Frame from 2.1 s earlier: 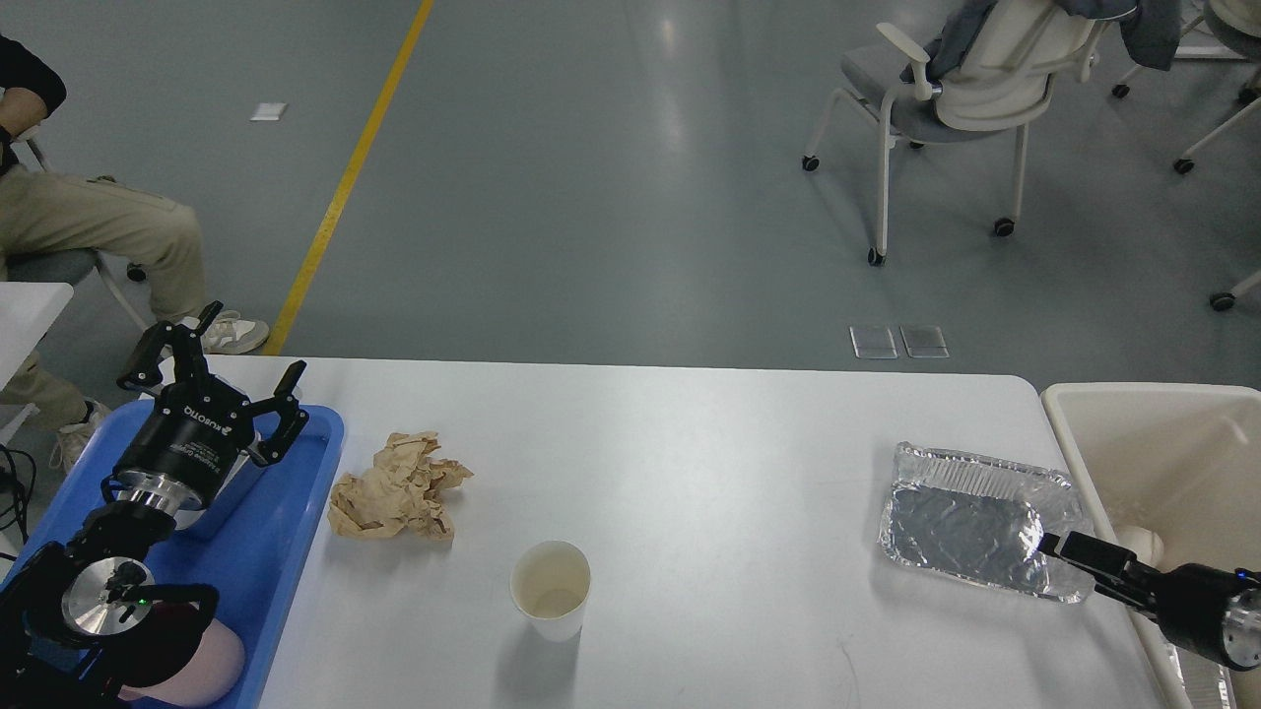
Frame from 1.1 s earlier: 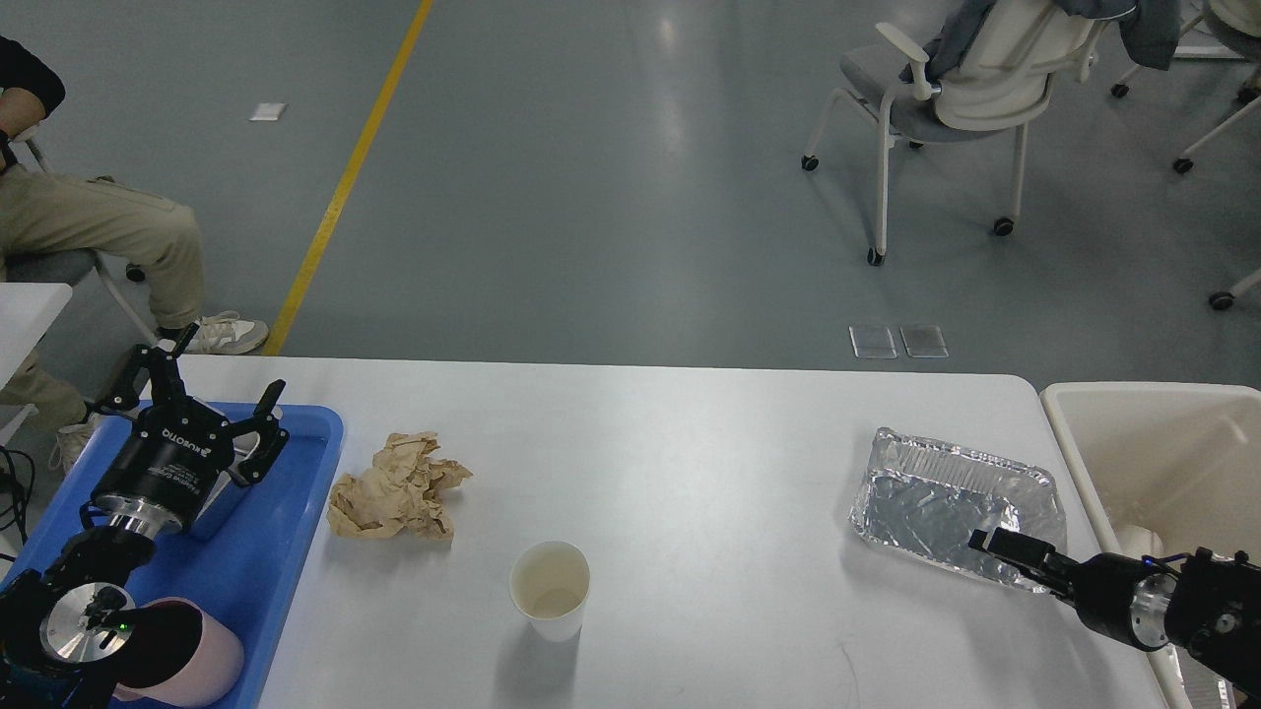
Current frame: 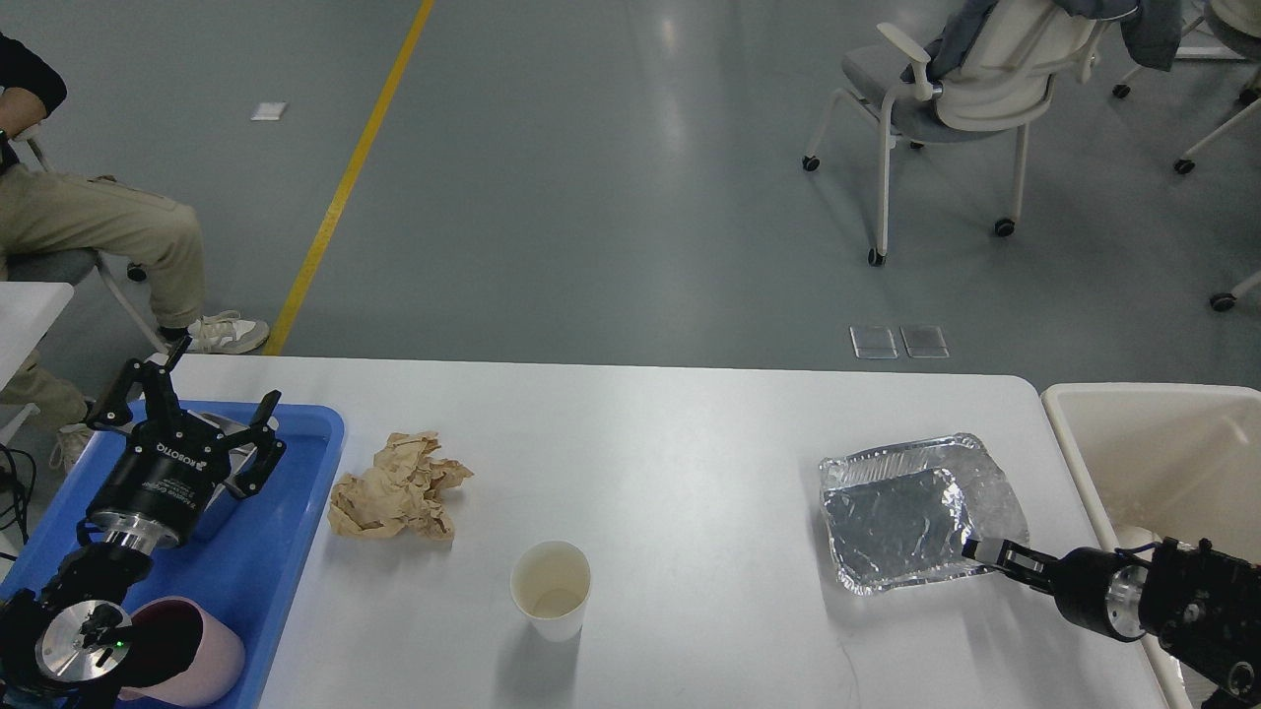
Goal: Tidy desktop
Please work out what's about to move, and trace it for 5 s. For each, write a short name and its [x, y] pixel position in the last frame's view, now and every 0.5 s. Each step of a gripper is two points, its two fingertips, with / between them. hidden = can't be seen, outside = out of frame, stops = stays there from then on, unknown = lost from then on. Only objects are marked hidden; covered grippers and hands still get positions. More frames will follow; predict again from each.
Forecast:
aluminium foil tray: [920, 514] [903, 543] [905, 540] [900, 543] [897, 552] [921, 504] [947, 450] [912, 404] [760, 377] [654, 351] [579, 352]
robot's left gripper: [196, 340]/[274, 390] [195, 344]/[274, 394] [196, 349]/[275, 398] [181, 343]/[263, 392] [170, 339]/[253, 388] [169, 330]/[252, 379] [186, 319]/[267, 369] [186, 316]/[266, 367] [177, 326]/[256, 378] [158, 349]/[234, 403] [144, 351]/[217, 407]
robot's right gripper: [968, 550]/[968, 550] [958, 535]/[979, 546] [971, 534]/[993, 545] [968, 548]/[975, 551] [964, 569]/[964, 569] [1016, 543]/[1016, 543] [1098, 479]/[1098, 479] [1001, 405]/[1001, 405] [843, 379]/[843, 379] [739, 366]/[739, 366] [669, 376]/[669, 376]

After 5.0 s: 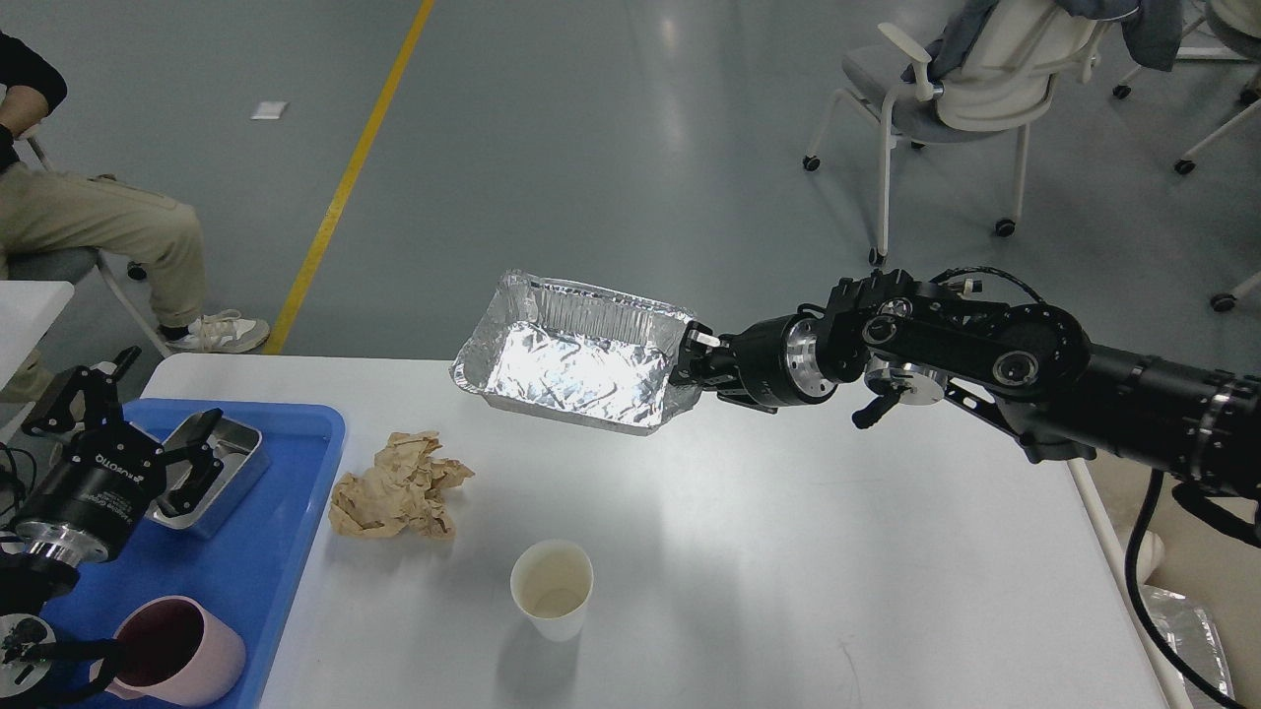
robot's left gripper: [144, 351]/[217, 407] [67, 325]/[99, 403] outside outside [56, 354]/[11, 406] [233, 454]/[177, 437] [393, 463]/[349, 420] [462, 511]/[424, 458] [493, 534]/[457, 481] [523, 558]/[489, 503] [541, 560]/[509, 509]

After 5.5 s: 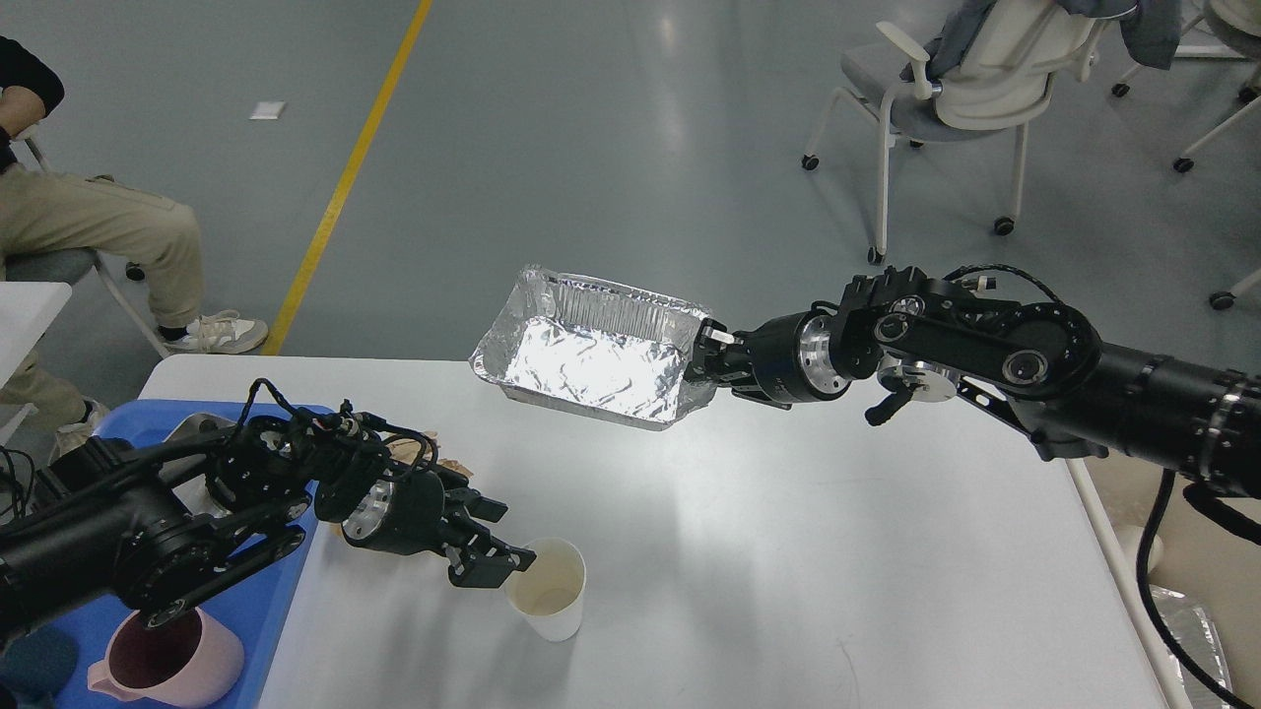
white paper cup: [548, 589] [537, 587] [526, 583] [513, 578] [446, 553] [451, 502] [500, 410] [506, 280] [449, 222] [446, 233] [506, 267]
robot's left gripper: [536, 553]/[509, 510] [544, 546]/[530, 523] [530, 555]/[530, 555] [523, 554]/[523, 554] [444, 540]/[443, 539] [425, 511]/[424, 510] [487, 393]/[485, 392] [506, 248]/[504, 247] [403, 177]/[401, 176] [427, 211]/[424, 210] [530, 232]/[527, 229]

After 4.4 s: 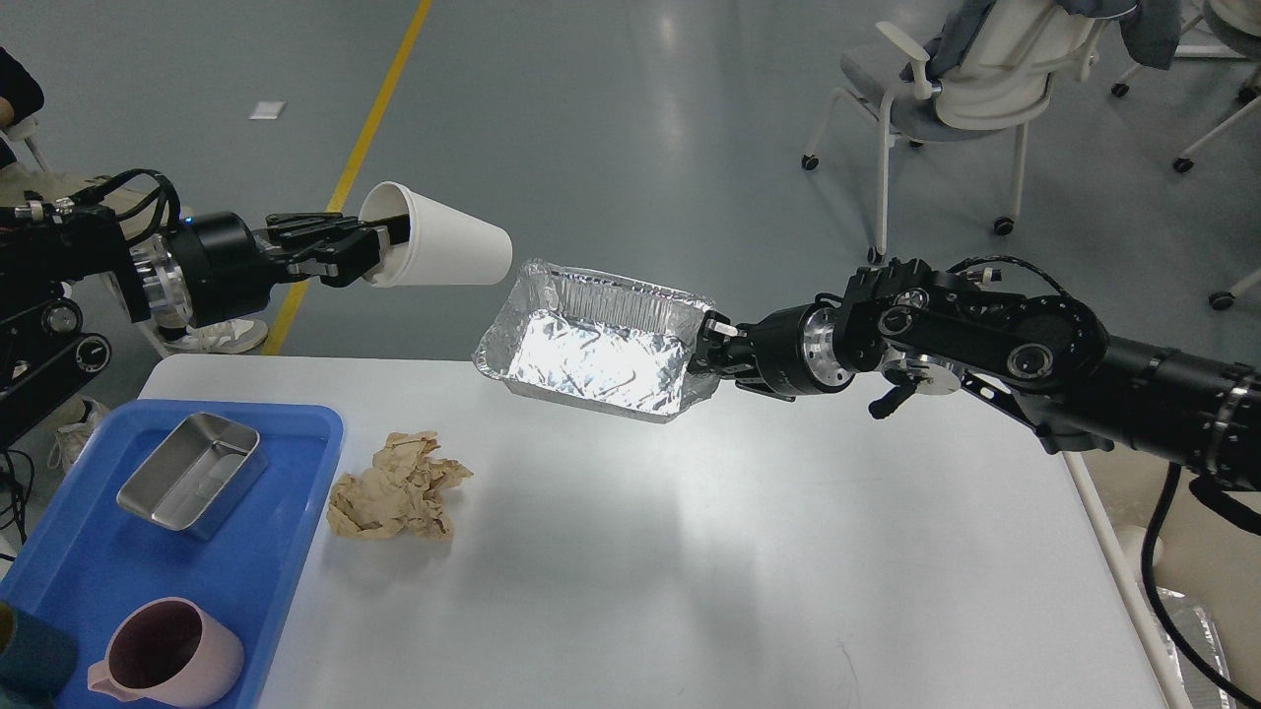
white paper cup: [432, 238] [492, 259] [552, 294] [605, 326] [653, 341] [656, 338] [654, 337] [652, 336] [649, 333] [642, 332] [638, 331]
robot's left gripper: [412, 218]/[409, 217] [510, 225]/[507, 222] [590, 264]/[587, 259] [619, 302]/[614, 292] [664, 318]/[631, 260] [699, 204]/[643, 173] [438, 163]/[380, 189] [120, 318]/[47, 349] [161, 469]/[95, 506] [203, 430]/[136, 444] [343, 449]/[292, 399]

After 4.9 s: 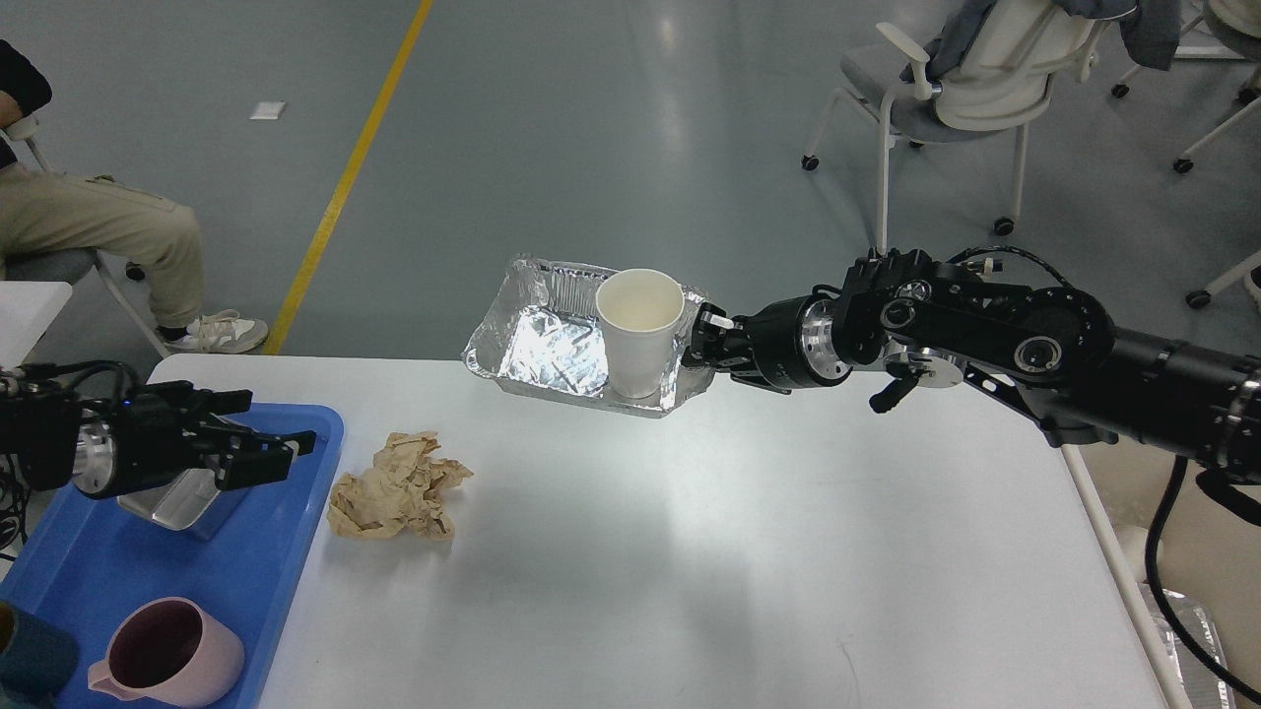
crumpled brown paper: [398, 490] [398, 490] [398, 491] [404, 502] [384, 508] [356, 444] [309, 413] [269, 380] [281, 330] [293, 280] [396, 239]
robot's left gripper: [326, 436]/[269, 395] [386, 469]/[343, 414] [422, 498]/[386, 441] [430, 507]/[414, 480] [400, 497]/[400, 497] [384, 435]/[384, 435] [311, 389]/[309, 389] [238, 348]/[237, 349] [185, 328]/[184, 329] [218, 290]/[214, 288] [412, 221]/[409, 216]

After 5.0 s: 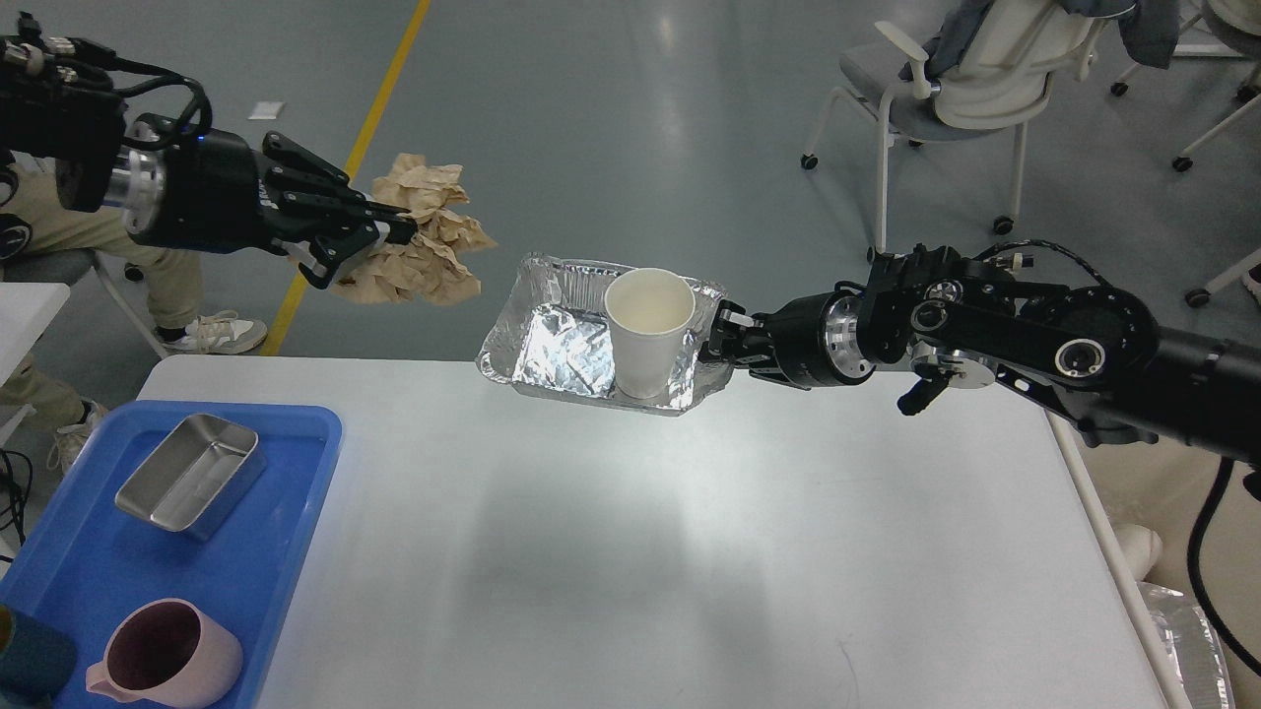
aluminium foil tray: [603, 335] [599, 331] [595, 333] [598, 333] [604, 334] [621, 333] [642, 319] [658, 310] [679, 301] [762, 309] [930, 324]
white paper cup: [648, 329] [646, 325] [635, 325] [633, 325] [635, 327] [647, 327] [666, 314] [680, 306] [701, 298] [790, 303] [949, 317]
crumpled brown paper: [412, 236] [492, 260] [516, 268] [518, 301] [524, 315] [542, 313] [565, 299] [580, 289] [599, 280] [683, 280] [846, 281]
robot's left gripper: [423, 224]/[420, 219] [520, 253]/[516, 243] [564, 281]/[528, 207] [602, 233]/[554, 171] [368, 164]/[303, 179] [250, 168]/[238, 226] [202, 172]/[252, 249] [212, 188]/[297, 250] [219, 240]/[318, 282] [193, 264]/[293, 302] [192, 264]/[293, 301]
robot's right gripper: [697, 352]/[697, 352] [693, 347]/[693, 347] [689, 346]/[689, 346] [691, 345]/[691, 345] [699, 345]/[699, 345] [714, 345]/[714, 345] [733, 332]/[733, 332] [750, 324]/[750, 324] [770, 316]/[770, 316] [852, 326]/[852, 326] [1023, 344]/[1023, 344]

